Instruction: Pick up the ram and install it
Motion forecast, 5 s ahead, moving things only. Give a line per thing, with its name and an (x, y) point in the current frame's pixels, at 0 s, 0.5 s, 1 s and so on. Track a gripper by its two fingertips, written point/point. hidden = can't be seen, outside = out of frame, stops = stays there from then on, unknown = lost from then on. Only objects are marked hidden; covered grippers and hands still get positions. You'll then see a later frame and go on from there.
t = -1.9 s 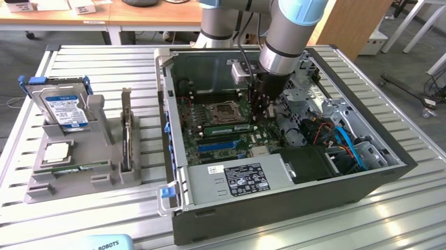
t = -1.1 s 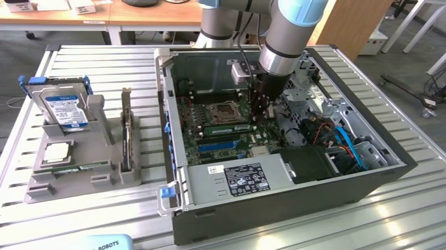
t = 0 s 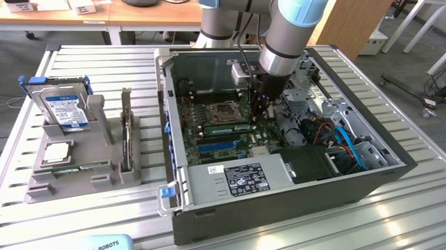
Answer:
gripper: (252, 123)/(252, 123) (252, 123)/(252, 123) (252, 122)/(252, 122) (253, 120)/(253, 120) (253, 119)/(253, 119) (253, 119)/(253, 119) (248, 120)/(248, 120) (242, 120)/(242, 120) (237, 121)/(237, 121) (232, 121)/(232, 121) (227, 121)/(227, 121)

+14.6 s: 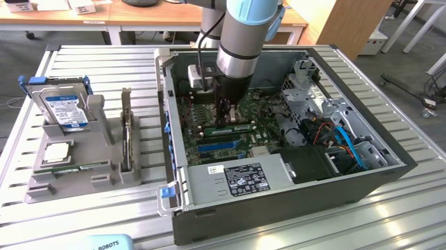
gripper: (219, 127)/(219, 127) (219, 127)/(219, 127) (219, 127)/(219, 127) (219, 127)/(219, 127) (219, 127)/(219, 127) (219, 127)/(219, 127) (220, 125)/(220, 125) (220, 121)/(220, 121) (221, 117)/(221, 117) (222, 113)/(222, 113) (222, 112)/(222, 112)

